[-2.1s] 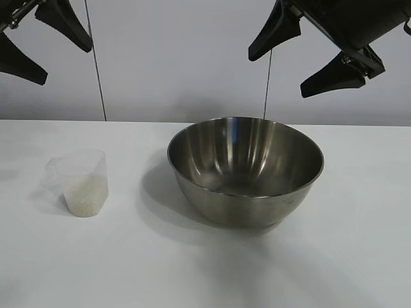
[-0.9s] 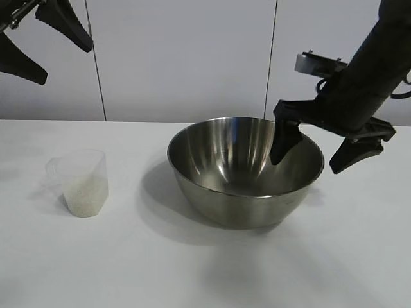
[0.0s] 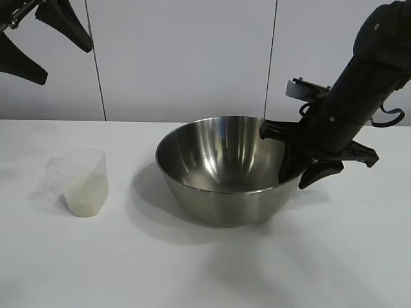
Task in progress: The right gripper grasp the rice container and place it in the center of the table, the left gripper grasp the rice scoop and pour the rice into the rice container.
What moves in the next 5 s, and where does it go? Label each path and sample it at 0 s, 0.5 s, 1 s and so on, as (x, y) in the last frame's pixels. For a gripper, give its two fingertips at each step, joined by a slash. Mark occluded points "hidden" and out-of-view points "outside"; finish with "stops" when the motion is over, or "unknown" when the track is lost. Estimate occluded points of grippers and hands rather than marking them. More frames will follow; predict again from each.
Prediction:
stainless steel bowl: (232, 170) (227, 168) (215, 166) (206, 151) (182, 171) (171, 182) stops
right gripper: (282, 181)/(301, 187) (275, 169)/(296, 176) (265, 163)/(287, 169) (257, 151)/(280, 158) (234, 173)/(253, 181) (222, 187)/(238, 197) (235, 156)/(284, 179) (291, 105)/(345, 127) outside outside outside

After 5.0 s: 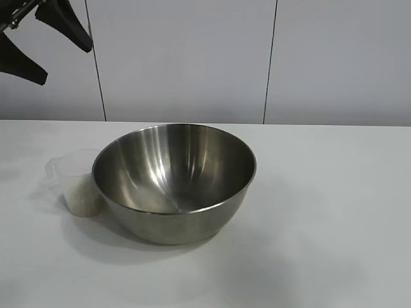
left gripper: (89, 49)/(44, 81) (89, 49)/(44, 81) (89, 49)/(44, 81) (89, 48)/(44, 79) (83, 23)/(39, 44) outside (18, 12)/(7, 35) (32, 126)/(29, 154) (33, 190)/(30, 221) (48, 201)/(47, 229) (57, 200)/(59, 226)

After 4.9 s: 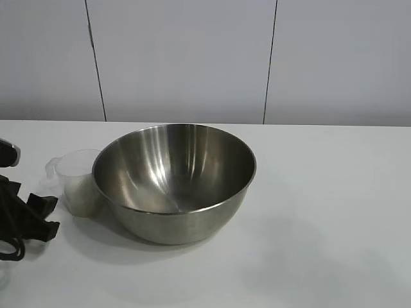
stainless steel bowl: (173, 183) (173, 183) (173, 183) (177, 183) (182, 184) (184, 184) (184, 184) (184, 184) (186, 184) stops
clear plastic measuring cup: (80, 182) (80, 182) (80, 182) (86, 180) (93, 179) (94, 179) (95, 176) (96, 176) (102, 171) (85, 167) (85, 153)
left gripper: (57, 201)/(58, 227) (63, 196)/(67, 221) (56, 185)/(62, 206) (65, 178)/(69, 200) (71, 178)/(73, 202) (72, 175)/(73, 197) (71, 168)/(73, 189) (76, 179)/(77, 201) (83, 159)/(86, 181) (66, 155)/(72, 179) (68, 133)/(72, 161)

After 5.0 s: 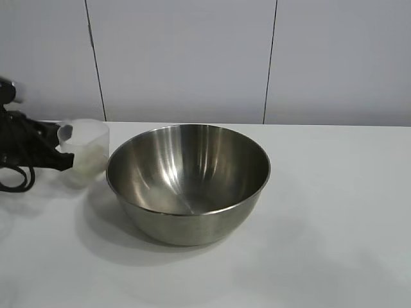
clear plastic measuring cup: (85, 151) (110, 106) (167, 105) (165, 103) (166, 99) (168, 96) (168, 92) (160, 99) (157, 98) (153, 105) (155, 101)
left gripper: (69, 132)/(73, 159) (103, 79)/(89, 123) (180, 66)/(130, 133) (187, 67)/(120, 129) (189, 62)/(123, 126) (191, 57)/(126, 122) (193, 53)/(127, 117) (196, 64)/(138, 116) (196, 66)/(140, 114) (191, 80)/(135, 122) (185, 76)/(138, 123)

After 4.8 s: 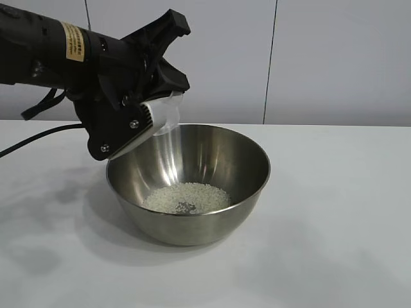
clear plastic measuring cup: (150, 109) (166, 84) (115, 46) (78, 42) (88, 46) (73, 62) (61, 104) (69, 159) (61, 186) (62, 191) (60, 196)
left gripper: (187, 88)/(132, 126) (181, 50)/(150, 115) (116, 26)/(128, 48) (79, 31)/(100, 48) (86, 46)/(106, 43) (45, 47)/(78, 60) (31, 83)/(63, 112) (44, 137)/(72, 164) (39, 166)/(65, 190) (43, 177)/(61, 201) (38, 214)/(37, 238)

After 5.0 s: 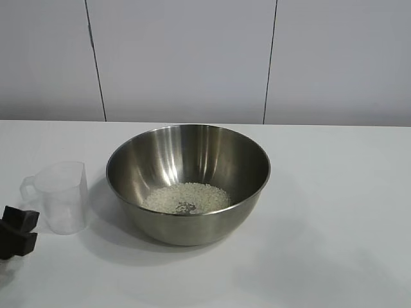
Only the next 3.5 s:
left gripper: (37, 217)/(35, 241) (8, 221)/(2, 235) (8, 141)/(6, 154) outside outside outside outside outside

